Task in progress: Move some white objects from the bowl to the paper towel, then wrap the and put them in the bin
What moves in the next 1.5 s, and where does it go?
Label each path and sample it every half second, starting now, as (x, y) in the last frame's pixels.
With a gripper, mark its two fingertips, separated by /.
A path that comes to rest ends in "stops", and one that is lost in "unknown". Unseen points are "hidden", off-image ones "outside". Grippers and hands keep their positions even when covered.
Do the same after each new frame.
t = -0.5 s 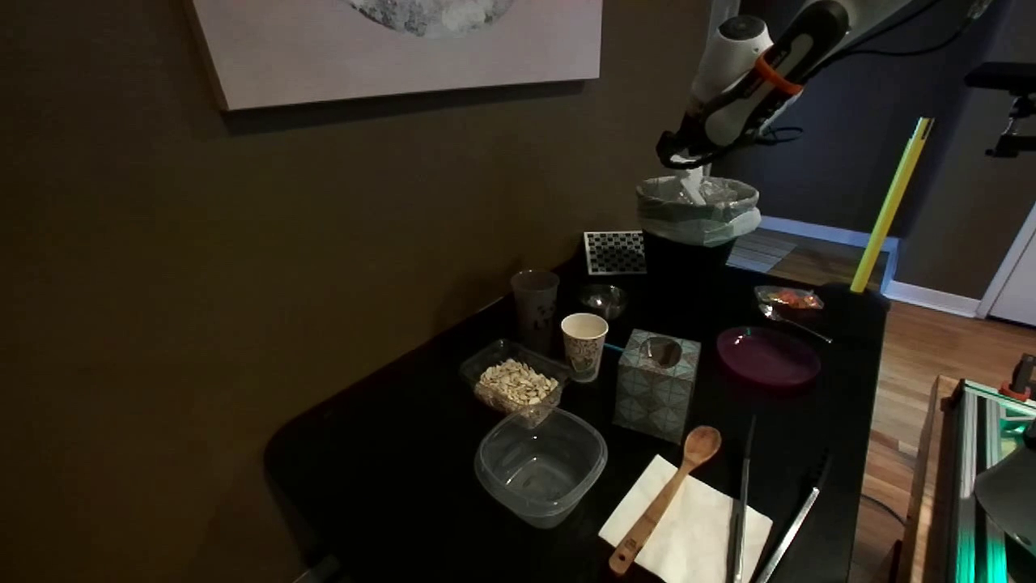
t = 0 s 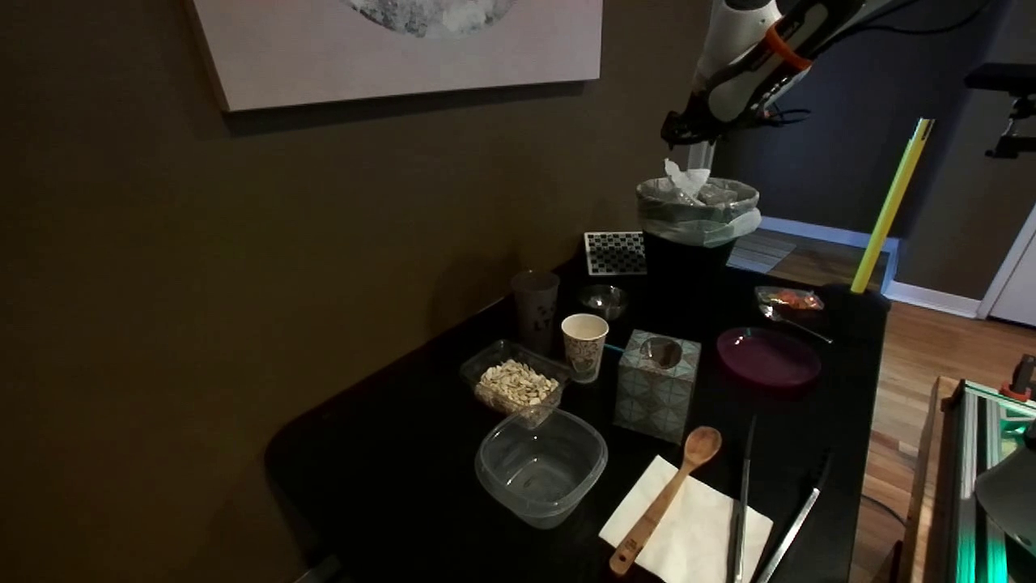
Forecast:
gripper: (709, 141)/(673, 147) (712, 129)/(674, 133) (717, 123)/(678, 128) (742, 106)/(699, 114)

